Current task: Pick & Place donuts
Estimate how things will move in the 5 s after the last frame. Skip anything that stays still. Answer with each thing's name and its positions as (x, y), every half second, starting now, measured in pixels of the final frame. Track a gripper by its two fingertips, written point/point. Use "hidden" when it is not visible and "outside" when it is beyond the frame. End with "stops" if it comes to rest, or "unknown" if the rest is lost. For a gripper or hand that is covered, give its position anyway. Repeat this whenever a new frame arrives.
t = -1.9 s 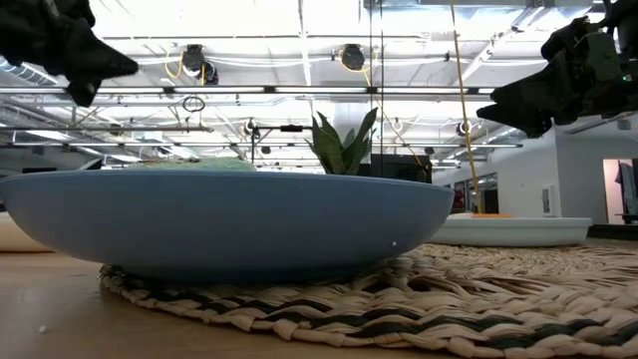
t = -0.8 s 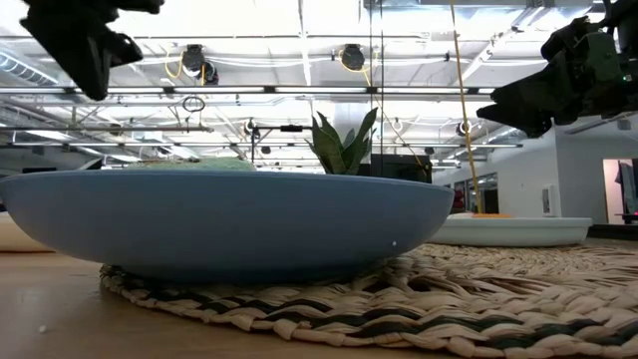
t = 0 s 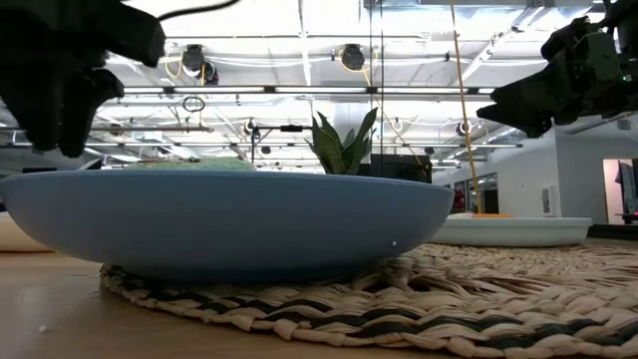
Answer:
large white sprinkled donut: (25, 225) (25, 225) (25, 225) (22, 222) (45, 135) hidden (180, 59) (201, 135) (193, 145) (186, 164) (183, 170)
robot's left gripper: (78, 163)/(51, 160) (63, 207)/(23, 212) (48, 248)/(13, 256) (15, 254)/(13, 254) (59, 107)/(52, 103) outside (180, 90)/(175, 89) (207, 187)/(192, 187) (206, 191)/(187, 189) (208, 185)/(125, 161) (252, 23)/outside

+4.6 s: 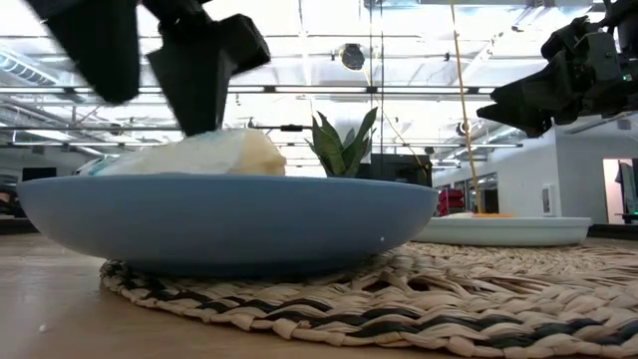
robot's left gripper: (222, 157)/(150, 128) (246, 8)/outside (217, 54)/(227, 54) (213, 130)/(233, 130) (207, 180)/(228, 177) (210, 217)/(230, 217) (204, 220)/(225, 222) (202, 225)/(223, 228) stops

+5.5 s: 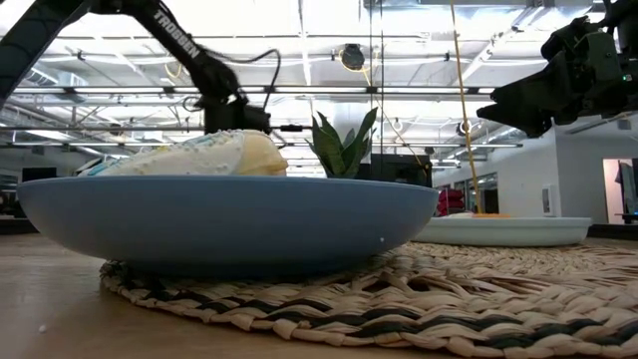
small yellow donut: hidden hidden (319, 104) (355, 68) (354, 77) (359, 84) (362, 93) (360, 104) (365, 101) (365, 94) (364, 59)
robot's left gripper: (217, 213)/(222, 213) (272, 161)/(273, 161) (324, 112)/(325, 112) (360, 81)/(360, 80) (358, 88)/(358, 88) (366, 92)/(367, 92) (350, 120)/(351, 122) (364, 112)/(364, 114) (370, 106)/(371, 108) (370, 105)/(372, 106) (366, 38)/(367, 36)
robot's right gripper: (494, 120)/(486, 132) (494, 120)/(486, 132) (494, 120)/(486, 132) (496, 101)/(485, 118) (484, 100)/(476, 130) (432, 93)/(427, 125) (370, 75)/(371, 107) (370, 78)/(372, 110) (370, 81)/(372, 108) (371, 94)/(371, 96) (372, 64)/(372, 65)

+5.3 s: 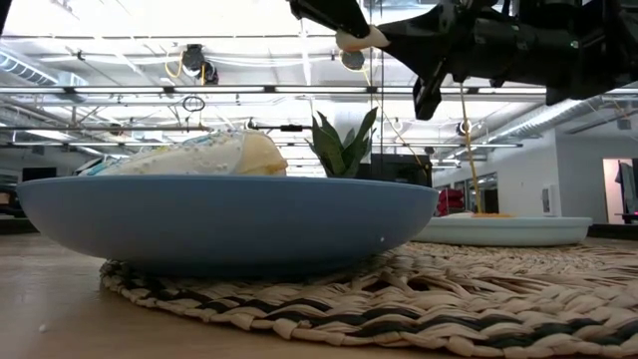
small yellow donut: (363, 38) (368, 96) (391, 93) (457, 166) (487, 189) (518, 212) (524, 219) stops
robot's left gripper: (366, 32)/(368, 31) (368, 32)/(371, 26) (344, 34)/(346, 15) outside outside outside outside outside (206, 3)/outside outside outside
robot's right gripper: (373, 67)/(373, 68) (373, 87)/(373, 87) (391, 87)/(391, 88) (452, 152)/(451, 152) (473, 170)/(473, 172) (483, 173)/(477, 187) (479, 65)/(459, 89) (516, 42)/(495, 63) (510, 94)/(496, 102) (485, 114)/(487, 114) (477, 133)/(477, 134)

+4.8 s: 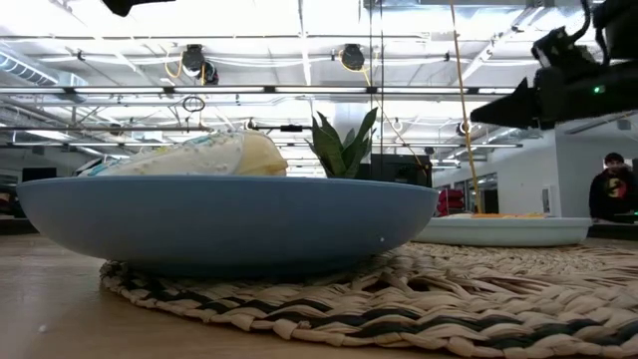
robot's left gripper: outside outside (173, 11)/outside (69, 74)/outside outside outside outside outside outside outside (131, 67)/(128, 53)
robot's right gripper: (476, 133)/(478, 133) (486, 127)/(483, 130) stops

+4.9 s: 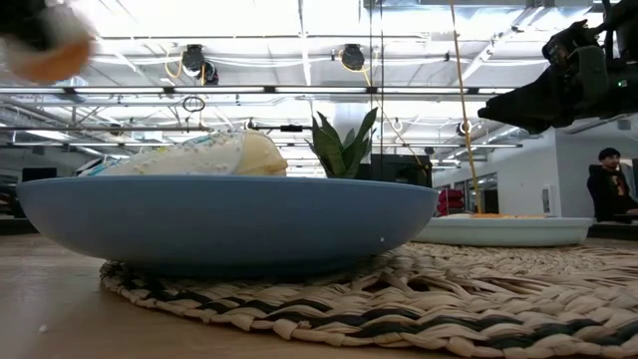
small white-iced donut: (48, 46) (242, 97) (289, 109) (302, 100) (298, 104) (290, 109) (295, 117) (299, 116) (302, 112) (333, 103) (385, 88)
robot's left gripper: (64, 88)/(51, 71) (251, 119)/(254, 107) (296, 128)/(299, 117) (316, 110)/(320, 100) (303, 125)/(305, 117) (296, 127)/(293, 118) (299, 132)/(297, 124) (304, 127)/(302, 119) (304, 126)/(302, 119) (300, 107)/(299, 97) (291, 38)/(287, 24)
robot's right gripper: (489, 127)/(486, 132) (490, 130)/(485, 129) (490, 130)/(485, 128) (496, 88)/(484, 85) (385, 113)/(380, 98) (309, 106)/(309, 86) (308, 102)/(305, 81) (305, 128)/(303, 108) (302, 114)/(301, 104) (312, 109)/(313, 108) (373, 100)/(372, 99)

